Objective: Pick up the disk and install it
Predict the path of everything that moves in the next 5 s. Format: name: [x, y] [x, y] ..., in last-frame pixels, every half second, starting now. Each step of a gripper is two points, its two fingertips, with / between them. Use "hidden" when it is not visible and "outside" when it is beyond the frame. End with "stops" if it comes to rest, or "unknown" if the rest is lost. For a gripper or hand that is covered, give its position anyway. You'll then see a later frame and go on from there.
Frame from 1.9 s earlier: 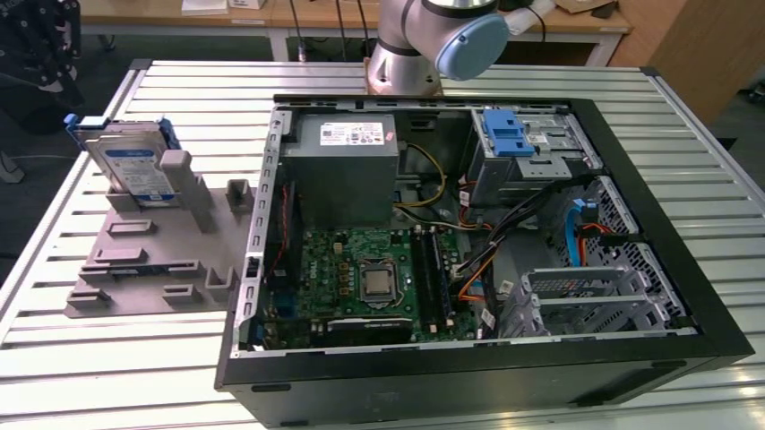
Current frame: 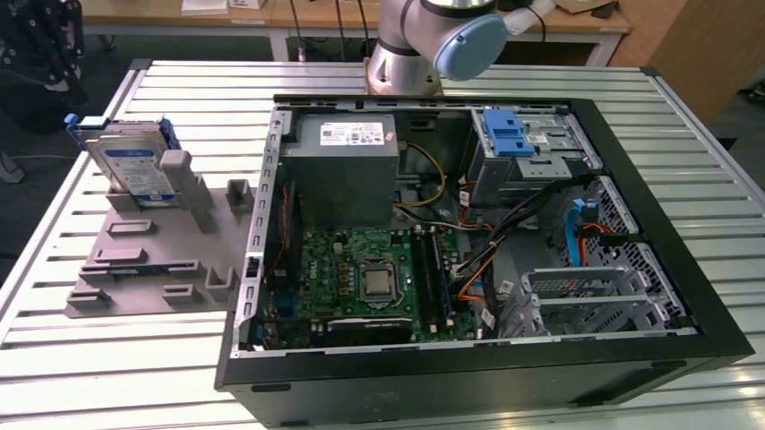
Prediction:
gripper: [82, 103]/[81, 104] [81, 104]/[81, 105] [86, 100]/[77, 110] [89, 95]/[72, 114] [91, 96]/[72, 119] [93, 100]/[74, 123] [93, 101]/[75, 124] [95, 103]/[77, 127] [98, 107]/[80, 130] stops

